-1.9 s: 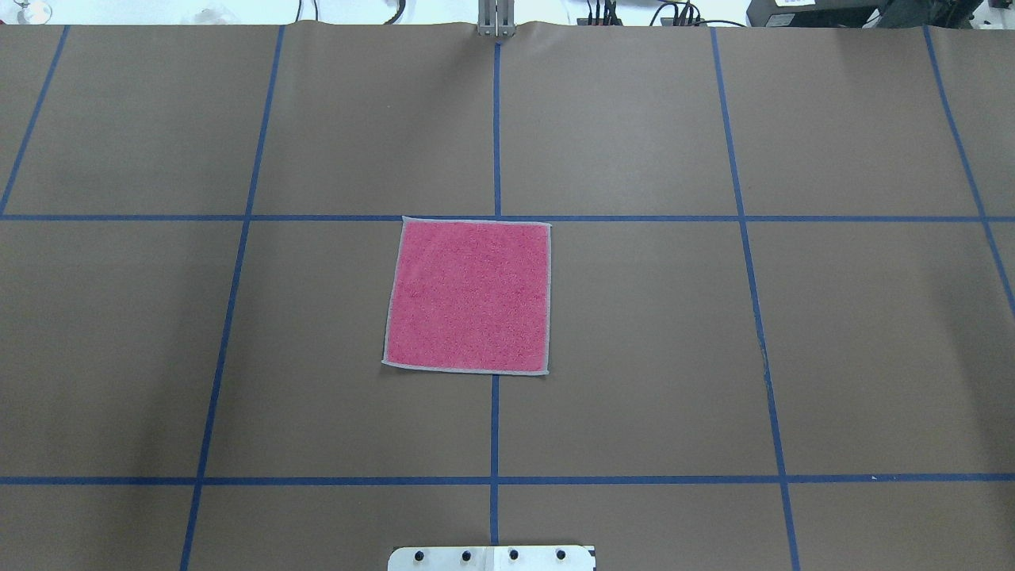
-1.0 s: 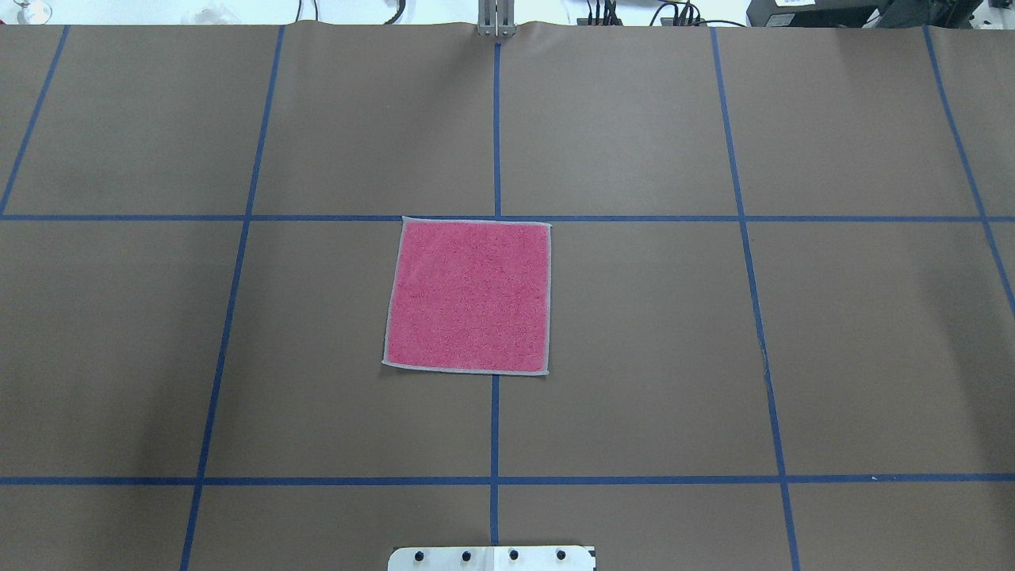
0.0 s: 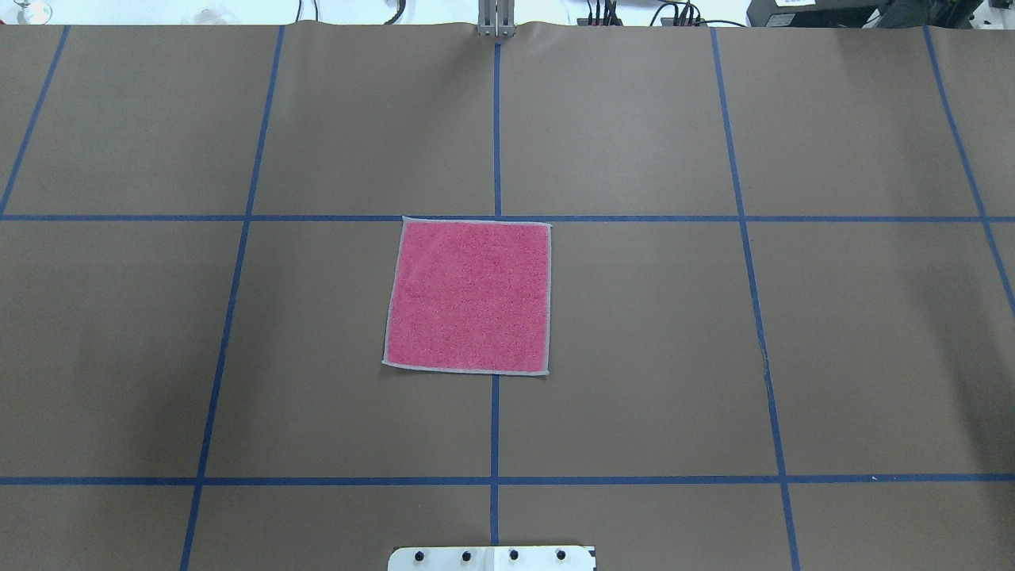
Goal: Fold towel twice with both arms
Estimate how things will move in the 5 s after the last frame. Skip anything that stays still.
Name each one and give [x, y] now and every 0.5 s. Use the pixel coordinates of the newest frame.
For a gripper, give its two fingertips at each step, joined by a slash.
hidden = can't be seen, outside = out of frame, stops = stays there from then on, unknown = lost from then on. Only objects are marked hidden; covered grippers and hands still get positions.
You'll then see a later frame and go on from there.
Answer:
robot's left gripper: outside [34, 220]/[85, 206] [164, 254]/[211, 226] [283, 294]/[328, 260] [343, 321]/[386, 287] [367, 346]/[412, 316] [380, 354]/[423, 326] [393, 356]/[422, 338] [393, 357]/[418, 342] [405, 350]/[406, 349] [405, 350]/[406, 350]
robot's right gripper: outside [885, 205]/[937, 223] [709, 215]/[759, 250] [593, 281]/[638, 322] [554, 318]/[598, 357] [548, 320]/[591, 359] [547, 320]/[590, 359] [547, 320]/[591, 359] [547, 320]/[591, 359] [546, 329]/[590, 367] [523, 348]/[564, 386]

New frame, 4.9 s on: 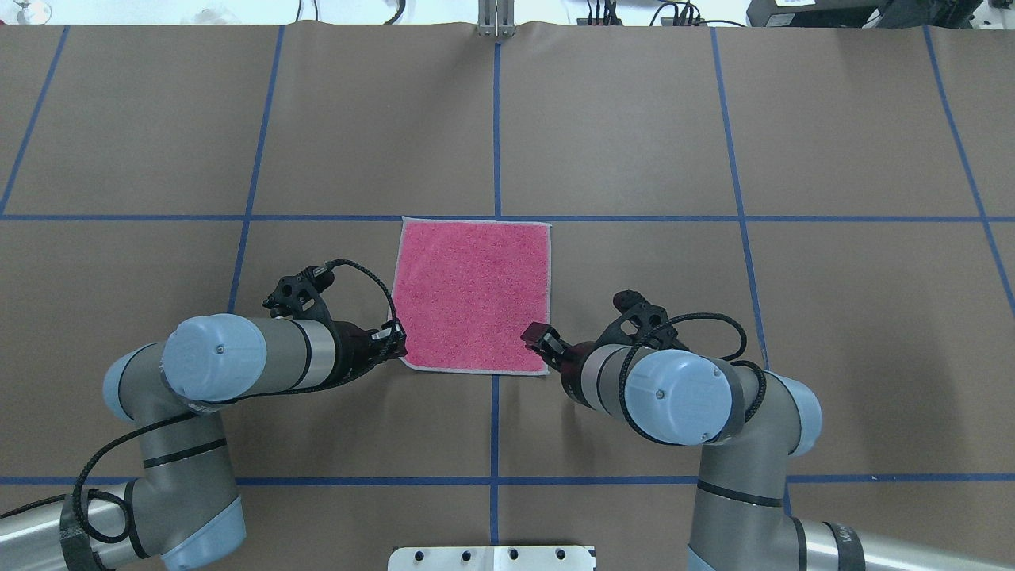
pink and grey towel: [469, 295] [469, 295] [469, 295] [469, 295] [470, 296] [473, 306] [475, 321] [472, 325] [471, 310] [469, 303] [471, 300]
robot's left gripper: [405, 350]/[406, 350] [405, 350]/[406, 350] [405, 350]/[406, 350] [405, 350]/[406, 350] [406, 350]/[406, 350] [411, 355]/[412, 355] [392, 380]/[392, 380] [396, 376]/[397, 375] [394, 340]/[394, 340] [394, 307]/[395, 307] [397, 298]/[397, 298]
robot's right gripper: [531, 345]/[573, 383] [515, 349]/[551, 386] [517, 352]/[544, 380] [531, 361]/[537, 368] [532, 360]/[538, 366] [541, 361]/[541, 361] [563, 385]/[563, 385] [542, 361]/[542, 361] [542, 315]/[542, 316] [540, 291]/[541, 291] [546, 285]/[547, 286]

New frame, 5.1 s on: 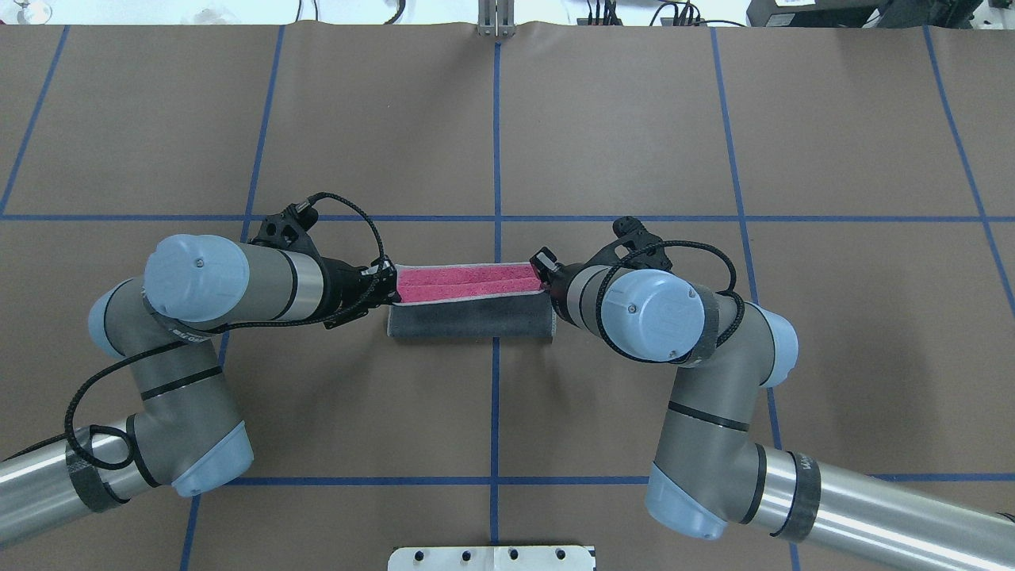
robot's left gripper: [398, 297]/[399, 297] [399, 296]/[399, 295] [396, 289]/[397, 288] [391, 275]/[411, 255] [377, 285]/[415, 246] [369, 307]/[410, 268] [383, 325]/[420, 292] [393, 342]/[426, 314] [399, 340]/[424, 318] [396, 343]/[418, 317] [381, 342]/[399, 313]
robot's right gripper: [547, 285]/[547, 285] [548, 283]/[548, 283] [547, 276]/[548, 276] [530, 241]/[554, 270] [549, 227]/[586, 261] [615, 203]/[670, 224] [737, 159]/[796, 159] [823, 140]/[883, 131] [830, 141]/[889, 132] stops

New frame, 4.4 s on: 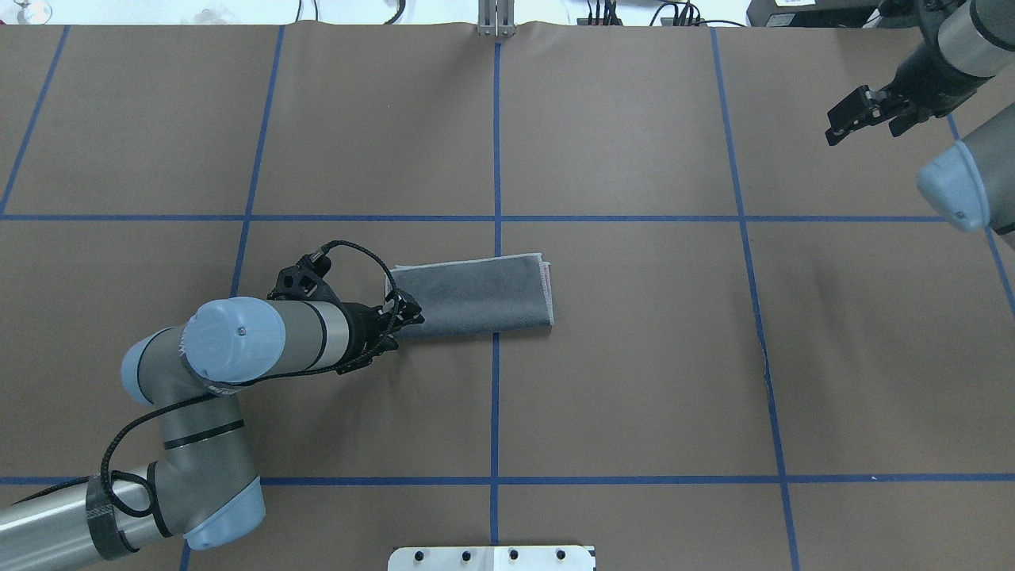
pink and grey towel: [469, 297] [469, 297] [469, 297] [469, 297] [469, 297] [469, 297] [468, 294] [435, 287] [425, 286] [445, 290] [456, 293]
robot's left gripper: [397, 343]/[419, 317] [381, 343]/[400, 313] [387, 342]/[403, 314] [389, 342]/[404, 316] [393, 341]/[407, 316] [397, 336]/[406, 320] [389, 303]/[390, 303] [340, 278]/[341, 277] [376, 275]/[376, 275] [460, 277]/[461, 276] [487, 289]/[487, 288]

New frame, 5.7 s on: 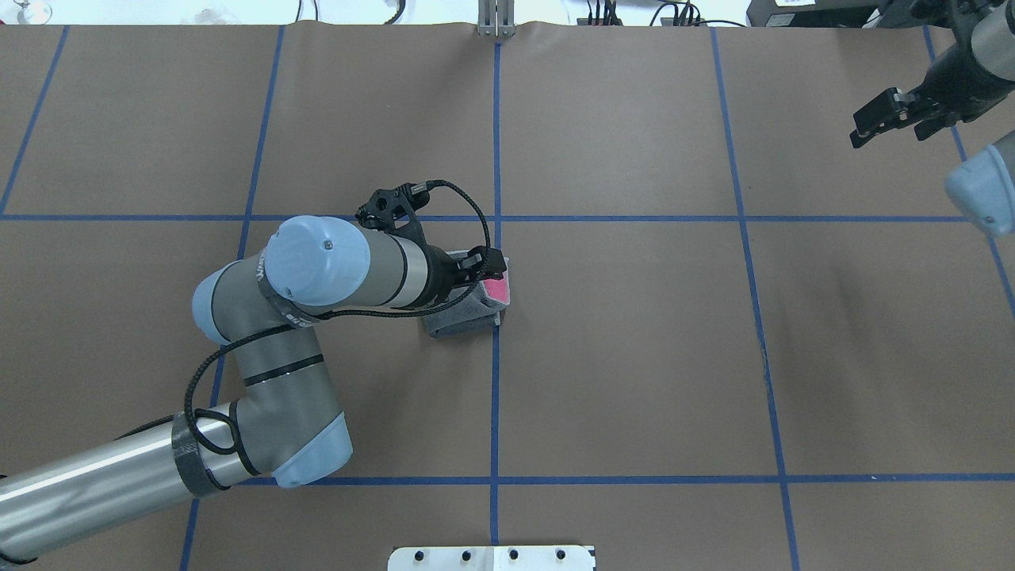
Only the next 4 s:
robot's left gripper: [452, 293]/[499, 273] [331, 253]/[391, 247] [140, 198]/[199, 209] outside outside outside outside stops
robot's right gripper: [858, 143]/[918, 136] [977, 170]/outside outside outside stops

